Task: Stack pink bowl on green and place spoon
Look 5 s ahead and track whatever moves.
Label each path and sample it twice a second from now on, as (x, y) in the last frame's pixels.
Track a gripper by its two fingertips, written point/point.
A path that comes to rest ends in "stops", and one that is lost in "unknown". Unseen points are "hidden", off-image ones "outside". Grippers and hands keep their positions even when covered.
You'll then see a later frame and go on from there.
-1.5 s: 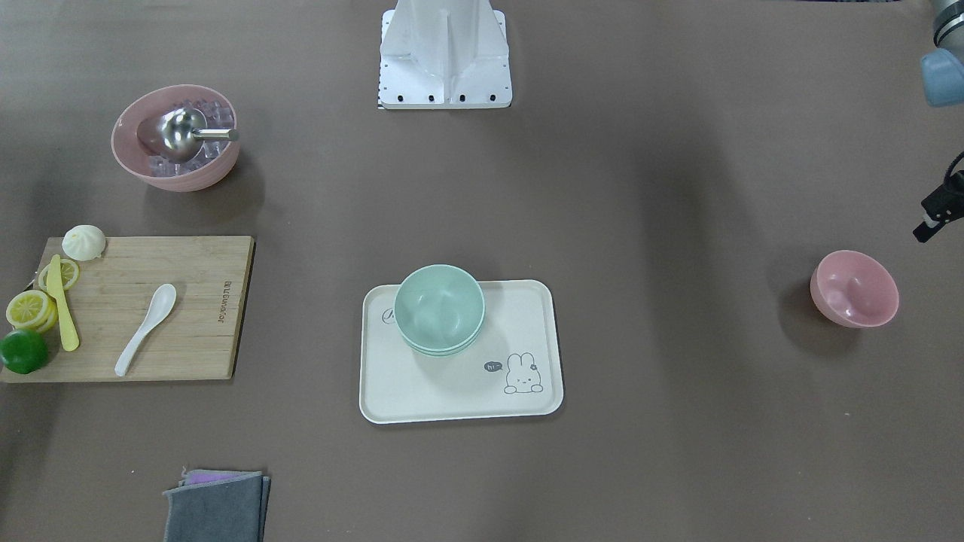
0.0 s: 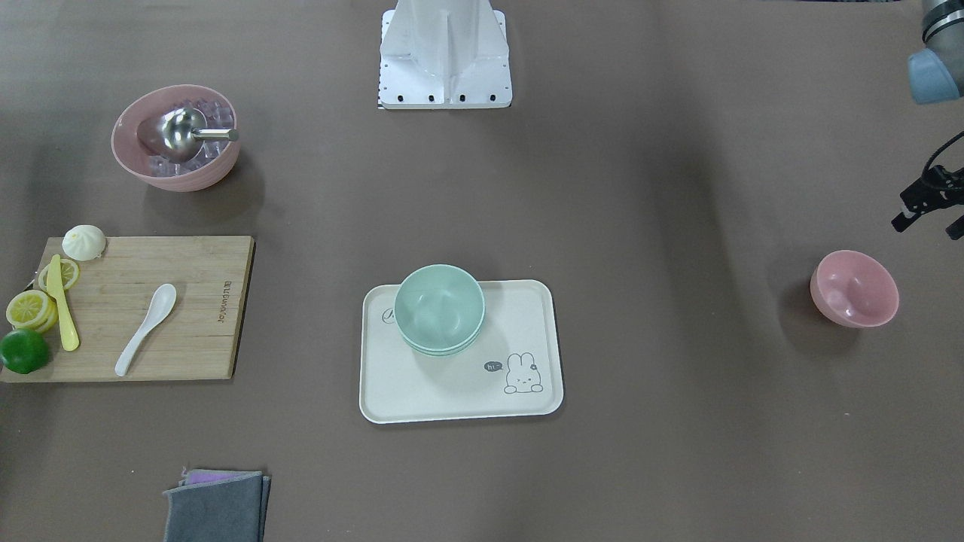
small pink bowl: (854, 289) (854, 289) (854, 289) (854, 289) (854, 289) (817, 293) (775, 297) (650, 287) (492, 273) (472, 278) (452, 284)
robot's left gripper: (949, 236)/(898, 228) (952, 245)/(899, 237) (952, 243)/(901, 238) (930, 251)/(882, 249) (906, 272)/(864, 270) (889, 282)/(869, 281) (839, 298)/(837, 298) (681, 283)/(678, 283) (538, 269)/(535, 269) (489, 276)/(487, 276) (484, 280)/(482, 280)
robot's right gripper: outside outside outside outside outside (3, 255)/outside (30, 272)/outside (86, 281)/(22, 290) (135, 300)/(77, 303) (142, 306)/(86, 309) (154, 319)/(100, 317)

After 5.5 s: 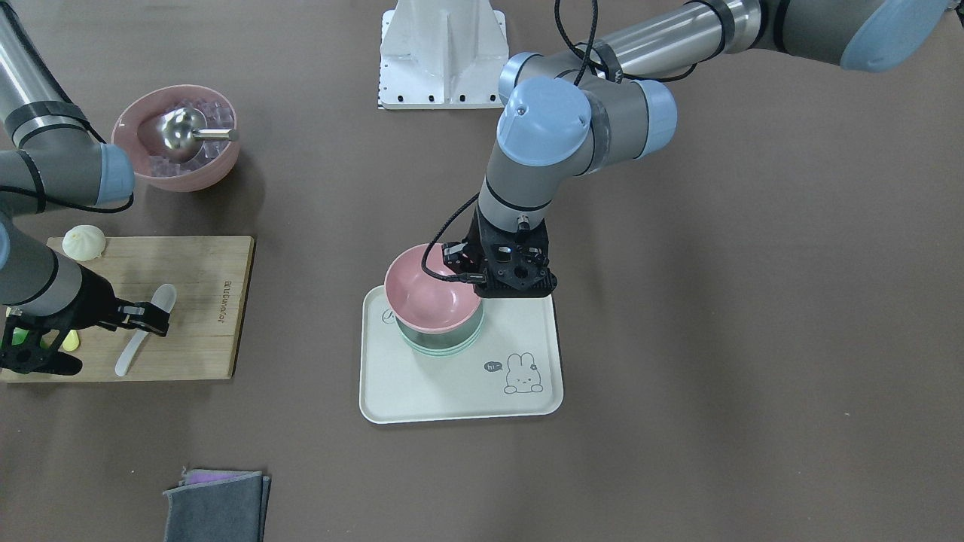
white spoon: (149, 324) (154, 325) (159, 326) (162, 327) (160, 326) (159, 325) (205, 314) (265, 300) (325, 286) (391, 281) (416, 285)
robot's left gripper: (482, 286)/(479, 286) (489, 284)/(465, 284) (508, 277)/(448, 275) (522, 283)/(461, 282) (529, 286)/(468, 286) (532, 285)/(472, 285) (542, 280)/(482, 279) (563, 275)/(503, 274) (678, 260)/(620, 255) (773, 265)/(713, 256) (781, 263)/(720, 254)
robot's right gripper: (164, 331)/(117, 326) (163, 339)/(131, 335) (167, 335)/(157, 334) (161, 335)/(161, 335) (162, 342)/(131, 339) (166, 340)/(135, 337) (160, 337)/(149, 337) (178, 332)/(168, 331) (302, 308)/(292, 305) (413, 293)/(403, 290) (417, 304)/(406, 301)

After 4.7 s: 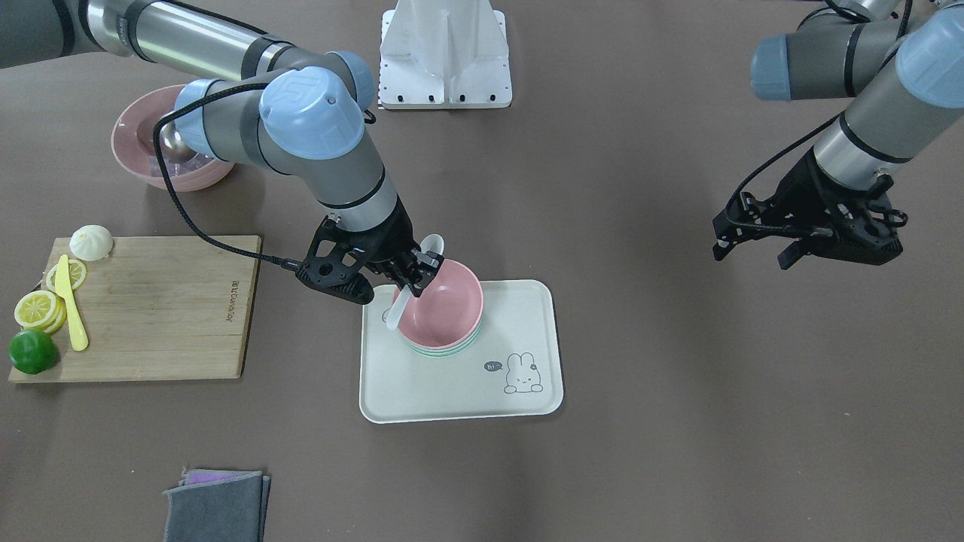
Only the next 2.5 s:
white spoon: (414, 280) (417, 287) (422, 325) stops
robot's left gripper: (778, 264)/(718, 255) (783, 263)/(723, 254) (810, 268)/(747, 260) (960, 265)/(888, 257) outside outside/(960, 205)
robot's right gripper: (418, 295)/(408, 292) (421, 308)/(410, 304) (385, 334)/(339, 319) (102, 357)/(41, 347) outside outside

